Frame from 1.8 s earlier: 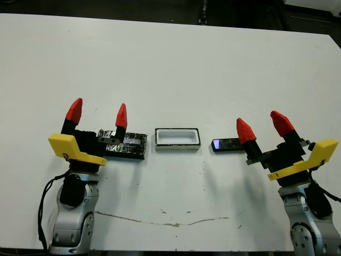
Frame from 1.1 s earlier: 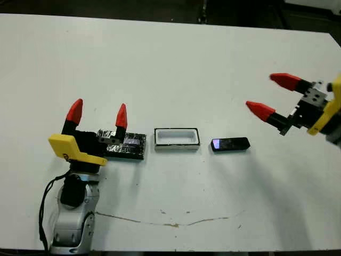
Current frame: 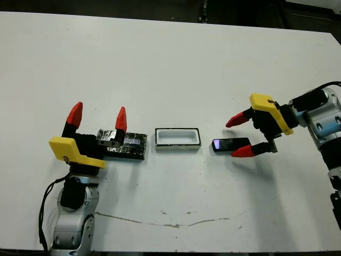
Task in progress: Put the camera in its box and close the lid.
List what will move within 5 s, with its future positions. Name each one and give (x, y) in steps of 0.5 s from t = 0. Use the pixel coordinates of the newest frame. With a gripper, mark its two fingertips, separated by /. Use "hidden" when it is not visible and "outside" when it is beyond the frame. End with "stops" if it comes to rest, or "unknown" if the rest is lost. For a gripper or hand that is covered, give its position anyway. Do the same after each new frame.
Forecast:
small black camera: (231, 145) (231, 145) (231, 145) (229, 137) (212, 109) (175, 114) (168, 122) (170, 128) (173, 134) (175, 135) (177, 136)
right gripper: (231, 155)/(226, 126) (227, 153)/(224, 130) (224, 152)/(223, 134) (220, 143)/(220, 130) (203, 115)/(205, 100) (166, 121)/(167, 106) (160, 129)/(160, 114) (161, 134)/(161, 120) (164, 141)/(164, 127) (167, 141)/(167, 128) (171, 142)/(171, 129)

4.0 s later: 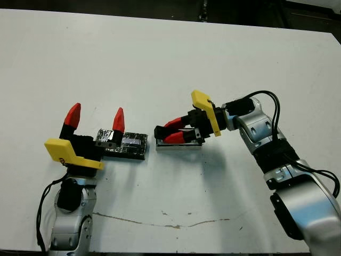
small black camera: (173, 134) (175, 135) (177, 136) stops
left gripper: (79, 103)/(120, 108) (79, 103)/(120, 108) (79, 103)/(120, 108) (79, 103)/(120, 108) (79, 103)/(121, 108) (80, 103)/(121, 108) (80, 103)/(122, 108) (66, 79)/(113, 94) (100, 81)/(117, 114) (128, 90)/(124, 133) (134, 106)/(127, 147)
right gripper: (164, 141)/(164, 127) (167, 141)/(167, 128) (171, 142)/(171, 129) (175, 142)/(174, 130) (180, 151)/(176, 129) (188, 144)/(185, 113) (190, 113)/(200, 81) (238, 119)/(254, 113) (246, 120)/(254, 116) (251, 120)/(254, 118) (250, 120)/(253, 118)

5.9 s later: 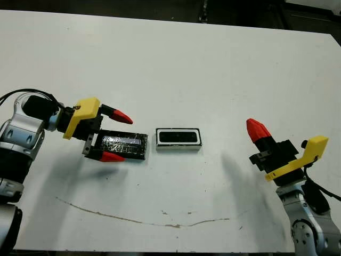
glossy black box lid: (120, 145) (120, 145) (120, 145) (123, 142) (124, 131) (136, 113) (150, 125) (156, 132) (161, 134) (168, 135) (181, 136)
left gripper: (133, 123)/(125, 159) (129, 127)/(123, 162) (129, 126)/(126, 157) (127, 130)/(127, 151) (125, 119)/(131, 140) (134, 100)/(144, 118) (149, 112)/(156, 132) (157, 120)/(162, 140) (161, 122)/(166, 142) (169, 123)/(173, 145) (182, 125)/(185, 146)

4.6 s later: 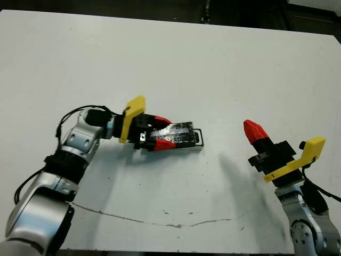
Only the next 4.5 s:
glossy black box lid: (172, 136) (183, 137) (185, 138) (186, 139) (185, 139) (182, 139) (179, 139) stops
left gripper: (173, 124)/(176, 146) (184, 125)/(188, 146) (188, 126)/(192, 148) (190, 128)/(194, 149) (188, 126)/(194, 151) (183, 123)/(191, 151) (165, 122)/(173, 151) (137, 110)/(149, 138) (111, 97)/(129, 113) (97, 92)/(119, 97)

